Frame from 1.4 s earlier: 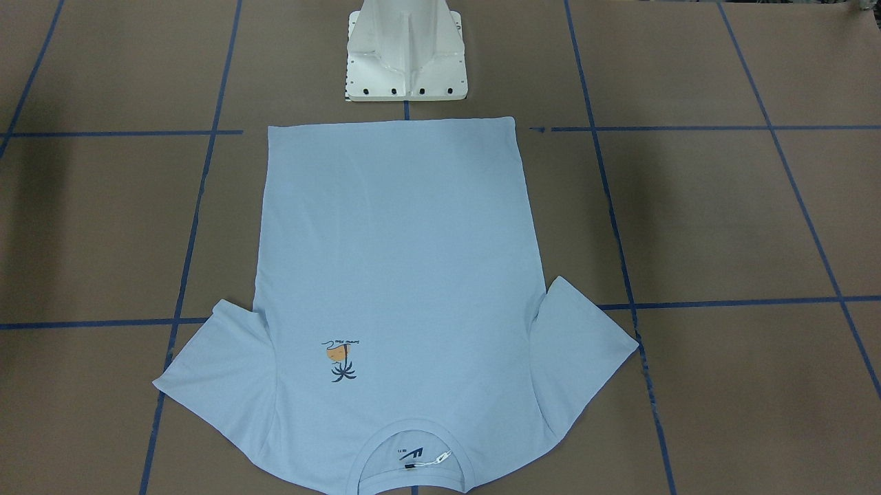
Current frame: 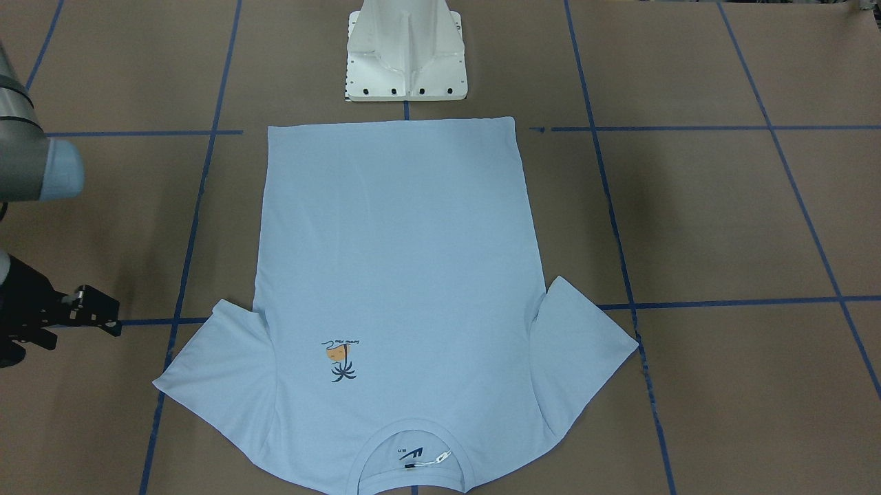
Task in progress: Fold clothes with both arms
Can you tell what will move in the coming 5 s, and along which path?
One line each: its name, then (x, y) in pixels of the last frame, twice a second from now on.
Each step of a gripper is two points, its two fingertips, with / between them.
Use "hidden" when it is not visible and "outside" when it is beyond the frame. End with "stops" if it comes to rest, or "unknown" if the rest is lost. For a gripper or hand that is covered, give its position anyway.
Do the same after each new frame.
robot's right gripper: (116, 330)/(56, 343) (159, 372)/(101, 385) (172, 376)/(115, 390) (183, 370)/(127, 384) (187, 374)/(135, 387) (181, 379)/(143, 388) (167, 384)/(164, 385) (175, 385)/(175, 385) (266, 355)/(265, 355) (341, 380)/(340, 380) (344, 394)/(343, 395)

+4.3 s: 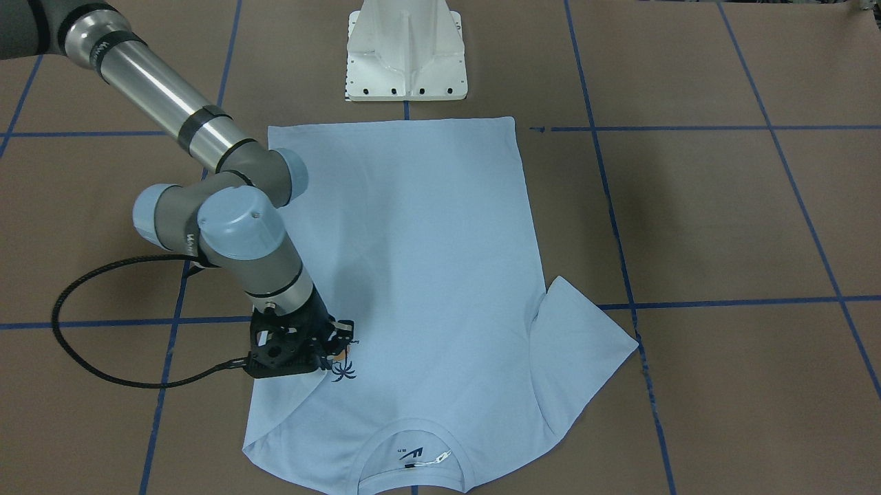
robot's left gripper: outside outside outside outside/(863, 295) (804, 309)/(746, 298) (714, 308)/(662, 305) (676, 321)/(629, 326) (664, 339)/(619, 348) (652, 344)/(607, 353) (646, 342)/(603, 350) (643, 344)/(604, 351)
robot's right gripper: (324, 365)/(324, 365) (342, 393)/(342, 393) (357, 395)/(331, 397) (343, 371)/(287, 374) (284, 309)/(223, 310) (234, 261)/(168, 268) (221, 250)/(155, 258) (212, 249)/(146, 257) stops

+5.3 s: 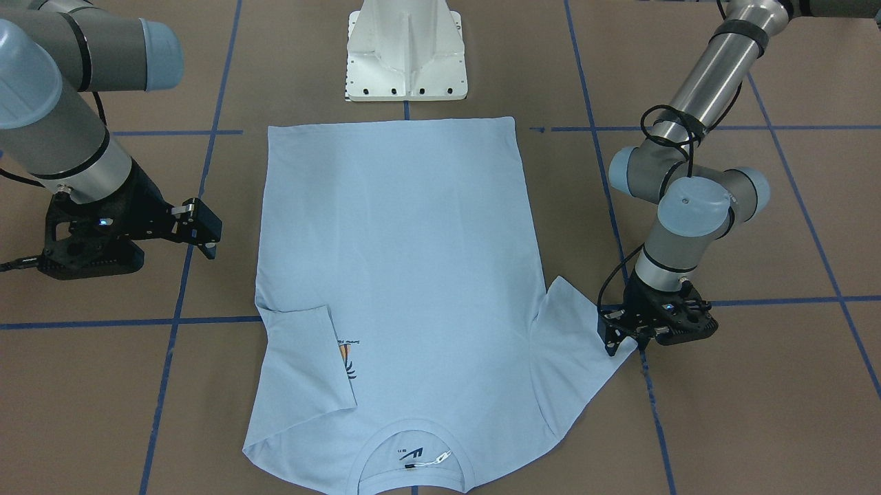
robot's left gripper: (637, 347)/(608, 352) (617, 349)/(614, 349) (593, 353)/(591, 353) (490, 348)/(489, 349) (473, 346)/(450, 353) (499, 337)/(449, 347) (556, 292)/(507, 291) (589, 244)/(540, 238) (612, 209)/(563, 200) (615, 198)/(566, 187) (614, 198)/(566, 187)
robot's right gripper: (212, 254)/(146, 261) (210, 257)/(145, 263) (208, 259)/(143, 265) (207, 259)/(142, 265) (210, 259)/(144, 265) (207, 258)/(142, 263) (185, 227)/(122, 231) (183, 183)/(129, 187) (227, 141)/(180, 142) (273, 126)/(230, 126) (299, 140)/(257, 139)

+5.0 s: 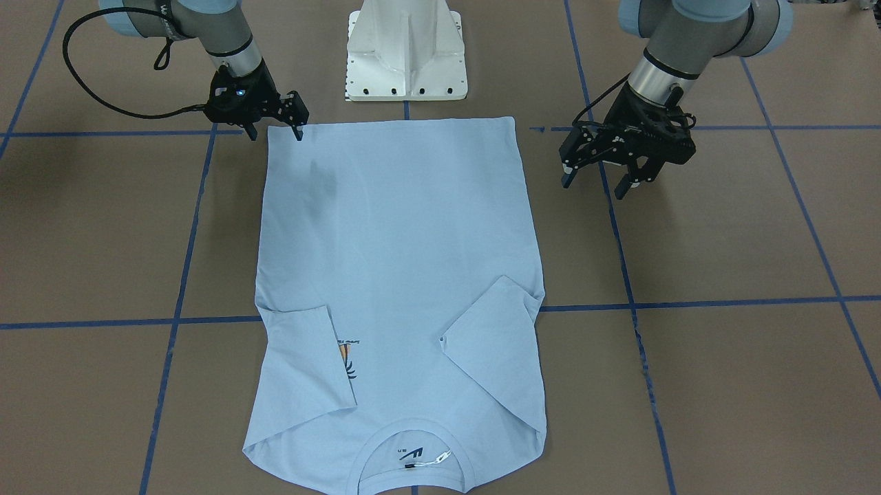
robot's left gripper: (614, 198)/(566, 187) (614, 198)/(565, 187) (614, 198)/(565, 187) (615, 198)/(566, 187) (615, 198)/(566, 187) (615, 198)/(566, 187) (615, 198)/(566, 187) (613, 199)/(564, 188) (573, 174)/(530, 170) (525, 131)/(486, 135) (523, 119)/(487, 126)
robot's right gripper: (299, 140)/(257, 140) (298, 143)/(257, 143) (294, 146)/(259, 145) (286, 147)/(266, 146) (285, 145)/(267, 145) (283, 144)/(260, 143) (281, 142)/(268, 141) (276, 139)/(275, 139) stops

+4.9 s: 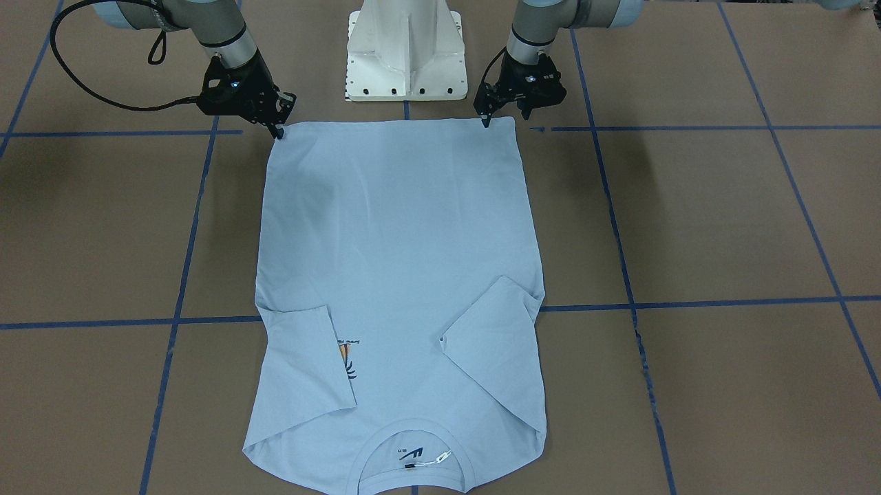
light blue T-shirt: (399, 312) (399, 312) (399, 312) (399, 312) (399, 312) (399, 311) (399, 309) (399, 306) (394, 288) (384, 255) (377, 234)
robot's left gripper: (522, 120)/(486, 126) (527, 124)/(492, 131) (524, 126)/(494, 133) (519, 128)/(499, 132) (519, 126)/(498, 131) (516, 127)/(501, 131) (509, 127)/(504, 128) (504, 118)/(503, 118) (502, 105)/(501, 105) (504, 83)/(502, 83) (500, 43)/(499, 42)
robot's right gripper: (280, 138)/(279, 138) (281, 138)/(280, 138) (279, 139)/(279, 139) (278, 140)/(278, 140) (277, 141)/(277, 141) (276, 142)/(275, 142) (275, 143)/(274, 143) (271, 143)/(270, 143) (269, 125)/(268, 125) (255, 80)/(254, 80) (258, 36)/(257, 36)

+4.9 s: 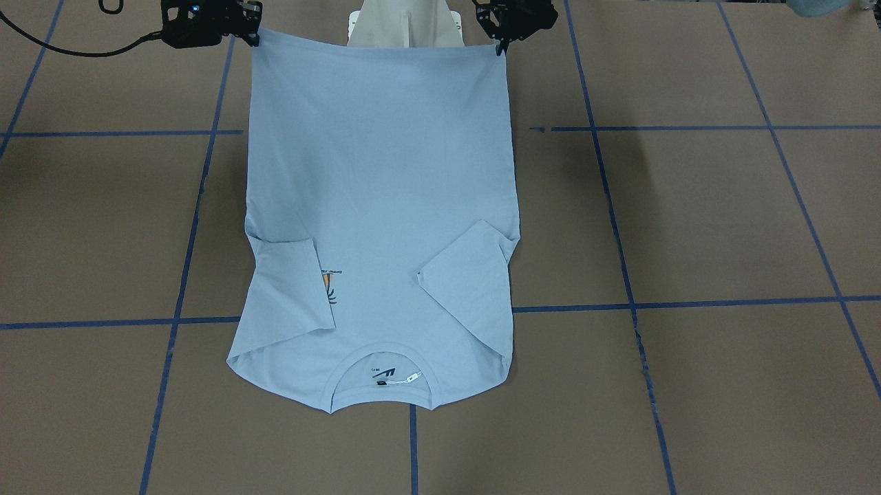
light blue T-shirt: (377, 231) (377, 243) (377, 255) (377, 266) (377, 274) (377, 282) (377, 288) stops
robot's left gripper: (500, 54)/(499, 54) (494, 39)/(492, 38) (519, 90)/(517, 90) (524, 133)/(523, 133) (540, 181)/(539, 181) (545, 256)/(543, 256) (545, 306)/(543, 306) (539, 318)/(538, 319) (531, 319)/(529, 320) (544, 315)/(505, 319) (544, 302)/(491, 306)
robot's right gripper: (257, 43)/(257, 43) (258, 52)/(257, 52) (258, 113)/(257, 113) (251, 173)/(250, 173) (236, 225)/(235, 225) (214, 275)/(213, 274) (220, 308)/(219, 308) (225, 313)/(224, 313) (238, 309)/(237, 308) (252, 317)/(219, 308) (257, 290)/(211, 279)

